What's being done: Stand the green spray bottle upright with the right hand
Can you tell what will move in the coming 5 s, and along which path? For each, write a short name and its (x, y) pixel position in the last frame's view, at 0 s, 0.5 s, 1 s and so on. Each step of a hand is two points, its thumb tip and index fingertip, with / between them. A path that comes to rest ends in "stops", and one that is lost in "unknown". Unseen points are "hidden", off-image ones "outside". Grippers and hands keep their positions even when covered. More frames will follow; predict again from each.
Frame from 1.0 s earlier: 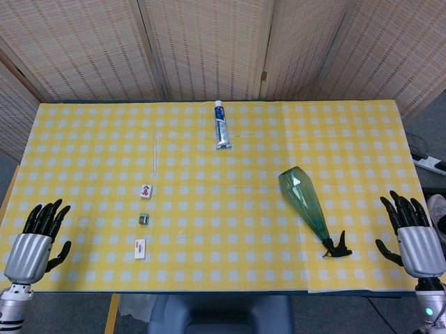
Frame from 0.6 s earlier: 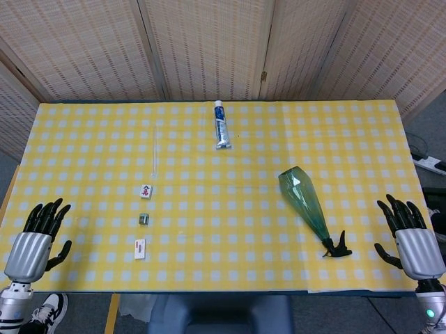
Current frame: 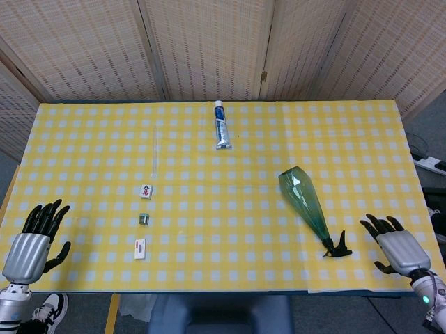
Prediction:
green spray bottle: (309, 207) (309, 207) (309, 207) (302, 208) (288, 206) (275, 198) (269, 190) (264, 186) stops
left robot hand: (68, 242)/(69, 206) (68, 240)/(68, 204) (67, 239)/(67, 203) (63, 239)/(62, 202) (59, 239)/(56, 202) (48, 238)/(43, 201) (39, 240)/(31, 202) (37, 241)/(28, 202) (36, 239)/(26, 202) stops
right robot hand: (376, 262)/(360, 221) (364, 265)/(346, 227) (354, 263)/(333, 228) (337, 262)/(314, 229) (314, 254)/(290, 223) (293, 243)/(272, 211) (285, 233)/(266, 200) (281, 223)/(258, 193) (270, 205)/(247, 180) (261, 206)/(239, 184) (259, 203)/(242, 188)

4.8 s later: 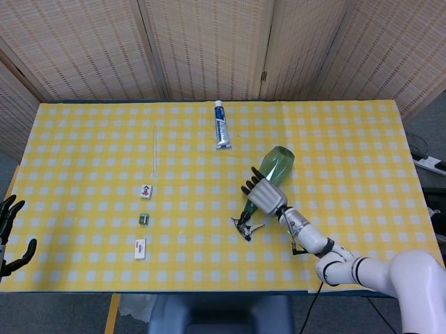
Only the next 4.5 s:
green spray bottle: (266, 187) (266, 185) (245, 180) (260, 173) (268, 171) (268, 171) (269, 173) stops
left robot hand: (34, 239)/(24, 201) (34, 239)/(24, 201) (36, 239)/(26, 202) (37, 240)/(28, 202) (39, 240)/(30, 201) (40, 240)/(31, 202) (40, 240)/(31, 202) (40, 240)/(31, 202) (44, 242)/(38, 204) (48, 244)/(44, 207)
right robot hand: (260, 205)/(242, 188) (258, 201)/(242, 189) (242, 193)/(233, 173) (263, 183)/(264, 162) (273, 176)/(278, 157) (271, 175)/(276, 157) (270, 174)/(277, 151) (279, 179)/(290, 146) (308, 204)/(315, 165) (332, 225)/(333, 183)

